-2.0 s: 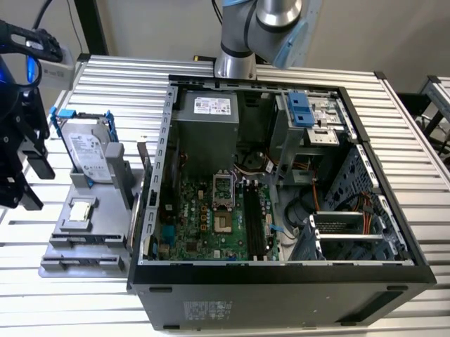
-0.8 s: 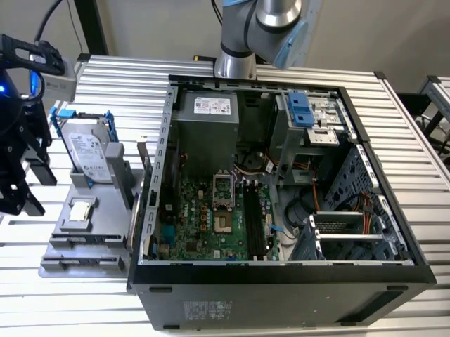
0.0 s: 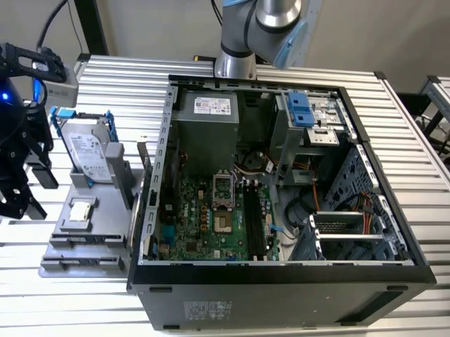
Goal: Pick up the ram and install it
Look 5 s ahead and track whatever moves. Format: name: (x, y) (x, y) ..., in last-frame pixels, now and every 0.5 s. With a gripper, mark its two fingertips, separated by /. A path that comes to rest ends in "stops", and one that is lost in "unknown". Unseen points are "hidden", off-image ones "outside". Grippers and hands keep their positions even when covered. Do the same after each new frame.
gripper: outside outside outside outside outside outside outside outside/(0, 311) outside/(2, 312) outside/(5, 314) outside/(7, 315)

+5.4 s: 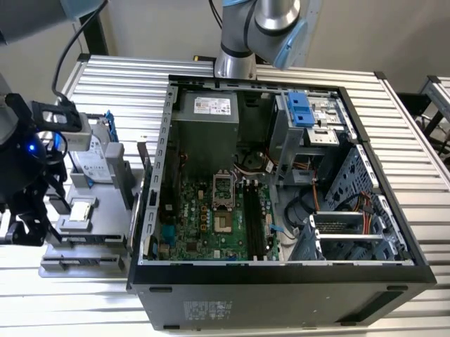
gripper: outside/(8, 316) outside/(10, 318) outside/(13, 320) (2, 261)/(15, 322) (4, 265)/(18, 326) (6, 268)/(20, 329) (9, 270)/(22, 330) (11, 272)/(24, 331) (12, 273)/(26, 332) (14, 275)/(28, 333) (16, 277)/(30, 334)

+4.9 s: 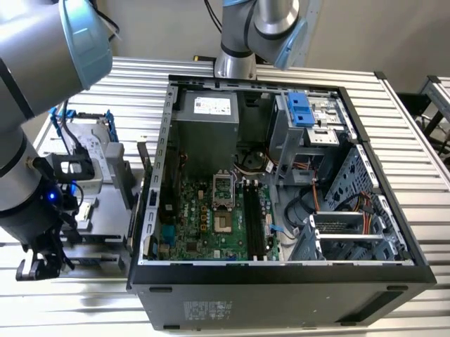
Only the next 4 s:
gripper: (16, 276)/(29, 334) (17, 278)/(31, 336) (19, 280)/outside (20, 281)/outside (20, 281)/outside (20, 281)/outside (20, 281)/outside (19, 281)/outside (26, 300)/(31, 320)

